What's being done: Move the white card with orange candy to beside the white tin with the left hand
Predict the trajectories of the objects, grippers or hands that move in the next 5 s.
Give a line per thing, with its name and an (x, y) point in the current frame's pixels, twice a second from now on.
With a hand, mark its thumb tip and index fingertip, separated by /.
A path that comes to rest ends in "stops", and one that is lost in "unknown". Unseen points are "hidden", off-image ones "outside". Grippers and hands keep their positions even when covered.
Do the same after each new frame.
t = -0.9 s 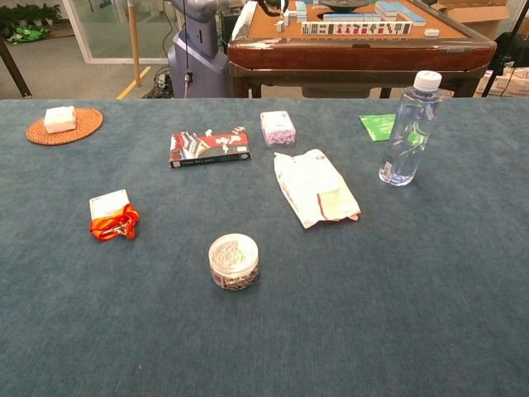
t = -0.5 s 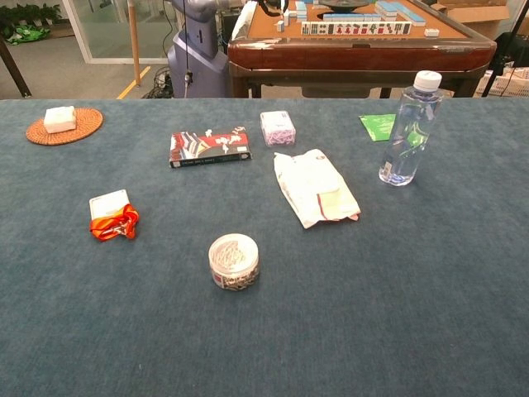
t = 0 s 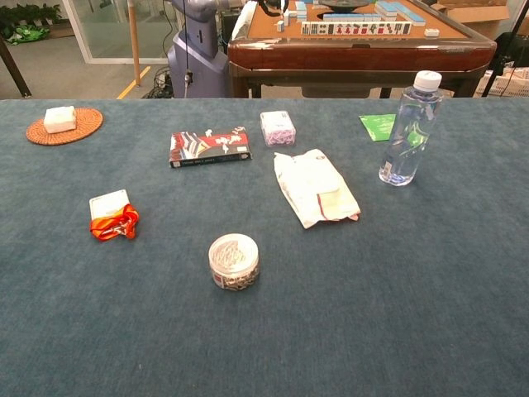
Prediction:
white card with orange lanyard: (113, 215) (113, 215) (113, 215) (113, 215) (115, 215) (123, 213) (134, 211) (153, 208) (174, 206) (188, 205) (207, 203)
left robot hand: outside (6, 227)/(29, 186) (36, 233)/(81, 195) (64, 246)/(107, 209) (73, 246)/(113, 211) (87, 245)/(122, 211) (102, 241)/(135, 208) (123, 237)/(155, 205) (146, 239)/(176, 207) (168, 232)/(197, 202) (190, 231)/(217, 201)

